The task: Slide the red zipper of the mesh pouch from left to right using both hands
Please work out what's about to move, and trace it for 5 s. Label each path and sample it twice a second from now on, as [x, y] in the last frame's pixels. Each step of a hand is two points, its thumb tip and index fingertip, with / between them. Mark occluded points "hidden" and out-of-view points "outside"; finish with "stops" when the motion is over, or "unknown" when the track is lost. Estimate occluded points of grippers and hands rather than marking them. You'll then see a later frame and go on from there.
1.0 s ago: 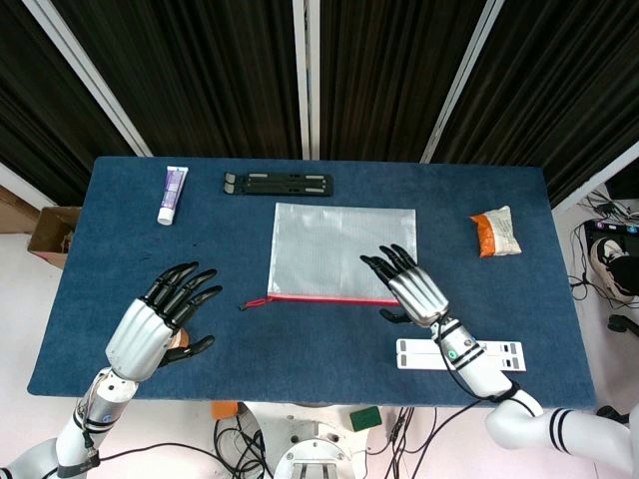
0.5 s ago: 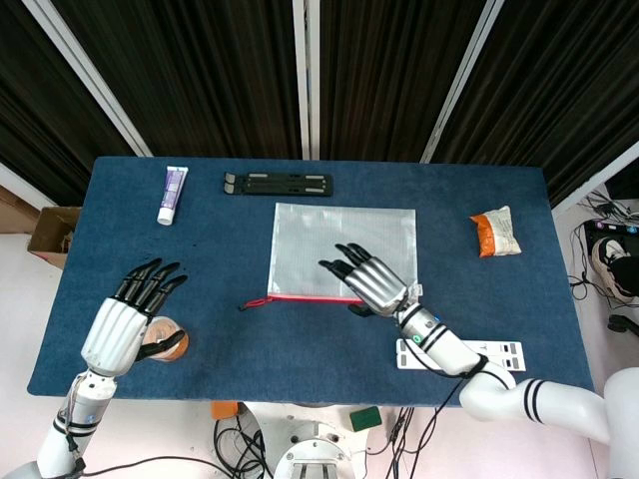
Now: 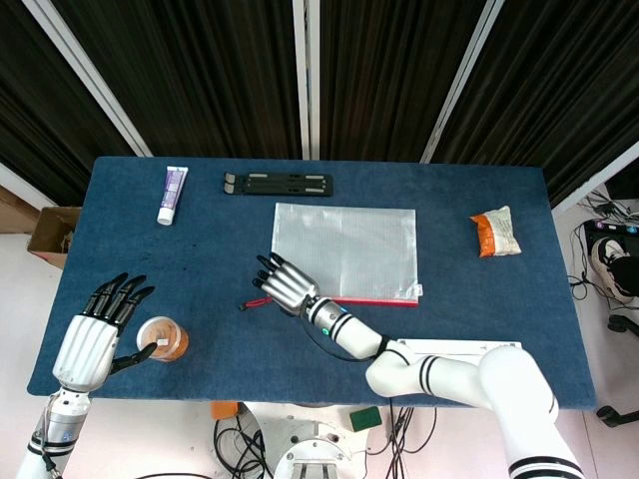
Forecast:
mesh pouch with red zipper: [343, 253] [343, 253] [343, 253] [344, 254] [343, 256] [339, 260] [339, 260] [339, 260] [335, 260] [322, 258] [308, 257]
left robot hand: [156, 344]/[155, 287] [152, 346]/[148, 289] [151, 346]/[146, 289] [158, 343]/[154, 285] [189, 323]/[189, 268] [238, 312]/[243, 267] [264, 305]/[267, 267] [273, 305]/[276, 273] [274, 300]/[278, 282] [260, 299]/[255, 291] [249, 297]/[242, 291]
right robot hand: [273, 302]/[254, 281] [241, 307]/[236, 289] [240, 307]/[237, 291] [244, 301]/[240, 288] [260, 294]/[254, 283] [262, 298]/[255, 287] [263, 298]/[255, 286] [264, 297]/[256, 285] [274, 297]/[265, 286] [305, 296]/[297, 286] [325, 292]/[318, 282]

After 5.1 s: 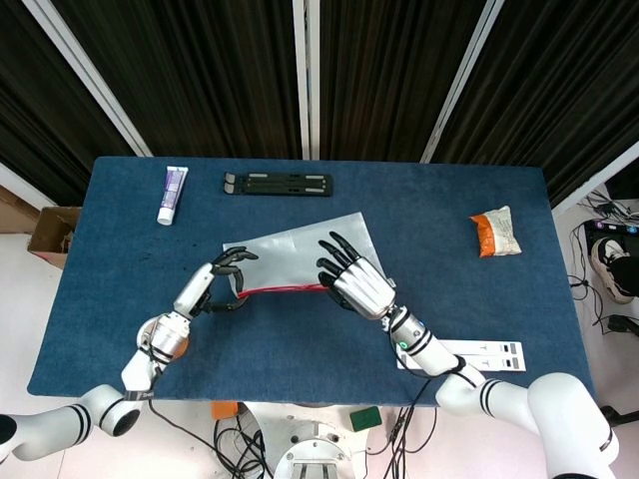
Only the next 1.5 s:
left robot hand: [248, 296]/[240, 290] [229, 286]/[220, 282] [229, 288]/[224, 283] [199, 293]/[201, 259]
right robot hand: [329, 291]/[321, 281] [379, 292]/[374, 281] [413, 294]/[410, 285] [448, 303]/[446, 263]

